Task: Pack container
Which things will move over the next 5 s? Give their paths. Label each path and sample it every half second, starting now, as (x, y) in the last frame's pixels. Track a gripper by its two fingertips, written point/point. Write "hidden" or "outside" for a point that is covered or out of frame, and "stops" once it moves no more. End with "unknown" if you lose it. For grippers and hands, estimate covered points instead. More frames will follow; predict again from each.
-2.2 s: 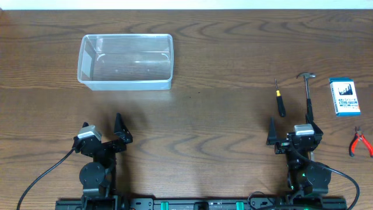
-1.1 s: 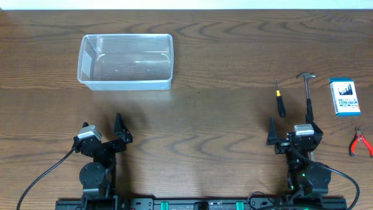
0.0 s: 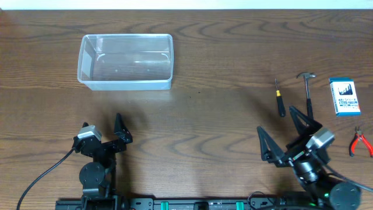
robot's left gripper: (91, 123)/(118, 114) (91, 122)/(119, 114) (97, 121)/(124, 115) (116, 126)/(141, 124) (106, 96)/(136, 97) (81, 64)/(114, 63) (67, 65)/(102, 63) (65, 64)/(99, 62) (74, 71)/(105, 68) (66, 65)/(98, 61) (65, 65)/(96, 60)
robot's right gripper: (260, 125)/(289, 106) (254, 123)/(280, 111) (247, 121)/(269, 115) (248, 99)/(277, 94) (245, 39)/(277, 33) (203, 32)/(232, 23) (169, 53)/(193, 41) (160, 53)/(185, 40) (161, 53)/(187, 46) (164, 65)/(189, 61) (168, 68)/(192, 65)

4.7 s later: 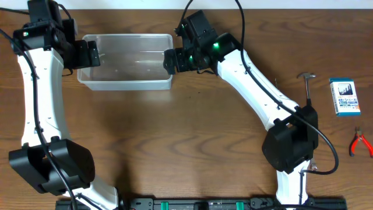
robot's left gripper: (63, 64)/(95, 59) (72, 69)/(102, 64) (74, 73)/(102, 67) (71, 63)/(99, 57) (70, 58)/(98, 53) (74, 51)/(75, 51) (46, 61)/(46, 60) (59, 74)/(60, 74) (64, 74)/(64, 73) (70, 71)/(71, 70) (76, 69)/(76, 69)
robot's right gripper: (166, 65)/(190, 61) (169, 68)/(192, 66) (168, 69)/(192, 67) (169, 71)/(193, 69) (170, 71)/(194, 69) (168, 69)/(193, 66) (171, 66)/(188, 64) (171, 68)/(189, 65) (171, 69)/(189, 66) (174, 67)/(193, 64) (174, 67)/(193, 64)

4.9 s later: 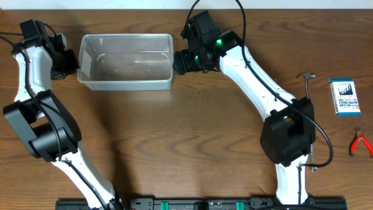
clear plastic container: (126, 62) (128, 62) (130, 61) (132, 61) (134, 61) (137, 61) (138, 61) (138, 61) (142, 60) stops
robot's left gripper: (74, 69)/(75, 69) (79, 70)/(79, 70) (84, 70)/(84, 70) (84, 70)/(85, 70) (86, 72)/(86, 72) (92, 70)/(92, 70) stops
robot's right gripper: (174, 67)/(193, 64) (174, 66)/(193, 63) (173, 64)/(192, 61) (172, 67)/(190, 63) (173, 66)/(192, 63) (175, 66)/(192, 63) (176, 66)/(192, 63) (182, 66)/(197, 64) (185, 64)/(195, 64) (186, 61)/(192, 61) (187, 60)/(190, 60)

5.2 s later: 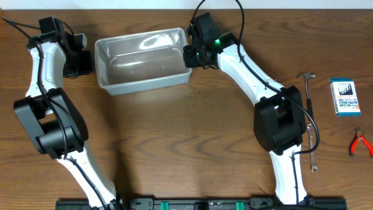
clear plastic container: (143, 61) (143, 65) (147, 56) (158, 58) (161, 65) (167, 67) (168, 67) (168, 67) (168, 66) (170, 71) (173, 76)
robot's left gripper: (90, 70)/(91, 70) (90, 70)/(91, 70) (89, 70)/(90, 70) (90, 71)/(90, 71) (93, 79)/(93, 79) (97, 79)/(97, 79) (104, 77)/(104, 77) (100, 66)/(100, 66) (108, 67)/(108, 67) stops
robot's right gripper: (187, 60)/(189, 59) (188, 59)/(189, 59) (192, 46)/(192, 46) (199, 46)/(199, 46) (204, 54)/(204, 54) (211, 55)/(211, 55) (212, 58)/(213, 58) (212, 56)/(212, 56) (211, 56)/(212, 56) (215, 63)/(215, 62) (221, 69)/(221, 69)

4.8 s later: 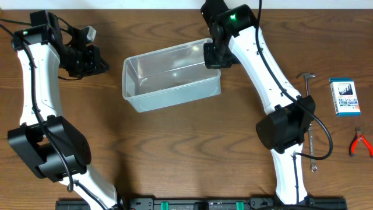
clear plastic container: (172, 75) (175, 78) (176, 75) (175, 73) (176, 77) (179, 80) (182, 83) (185, 85) (185, 86) (182, 86) (181, 86)
robot's right gripper: (218, 66)/(218, 66) (223, 70)/(223, 70) (224, 64)/(224, 64) (220, 66)/(220, 66) (223, 68)/(223, 68) (231, 68)/(231, 68) (233, 69)/(233, 69) (234, 75)/(234, 75) (234, 77)/(234, 77) (229, 81)/(230, 81) (230, 84)/(231, 84)

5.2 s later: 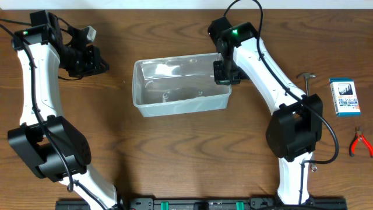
clear plastic container: (182, 85) (187, 77) (190, 74) (189, 77) (190, 77) (192, 75) stops
robot's right gripper: (230, 83)/(230, 83) (232, 83)/(232, 83) (237, 80)/(237, 80) (235, 81)/(236, 81) (236, 85)/(236, 85) (238, 84)/(238, 84) stops

